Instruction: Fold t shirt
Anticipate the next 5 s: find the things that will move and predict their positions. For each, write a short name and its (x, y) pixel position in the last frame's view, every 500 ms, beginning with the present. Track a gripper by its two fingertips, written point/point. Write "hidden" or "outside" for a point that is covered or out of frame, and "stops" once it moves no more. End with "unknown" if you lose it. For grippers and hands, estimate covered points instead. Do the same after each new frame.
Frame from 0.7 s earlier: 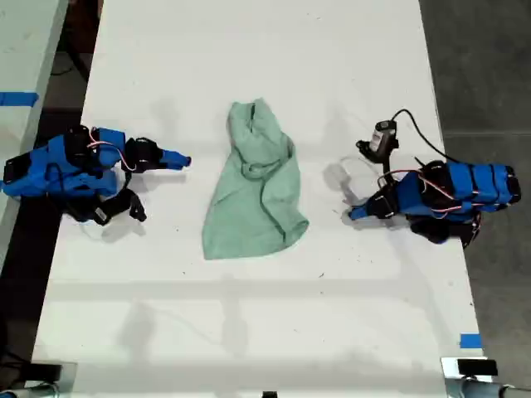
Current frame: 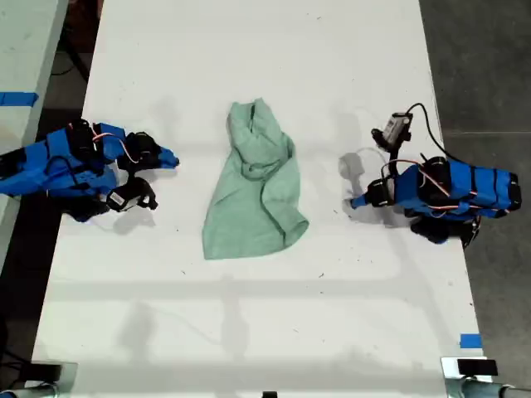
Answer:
robot's left gripper: (178, 161)/(178, 161) (194, 197)/(205, 193) (213, 227)/(230, 227) (203, 220)/(204, 220) (228, 211)/(228, 211) (258, 195)/(274, 194) (233, 160)/(234, 159) (174, 148)/(174, 148) (183, 163)/(183, 163) stops

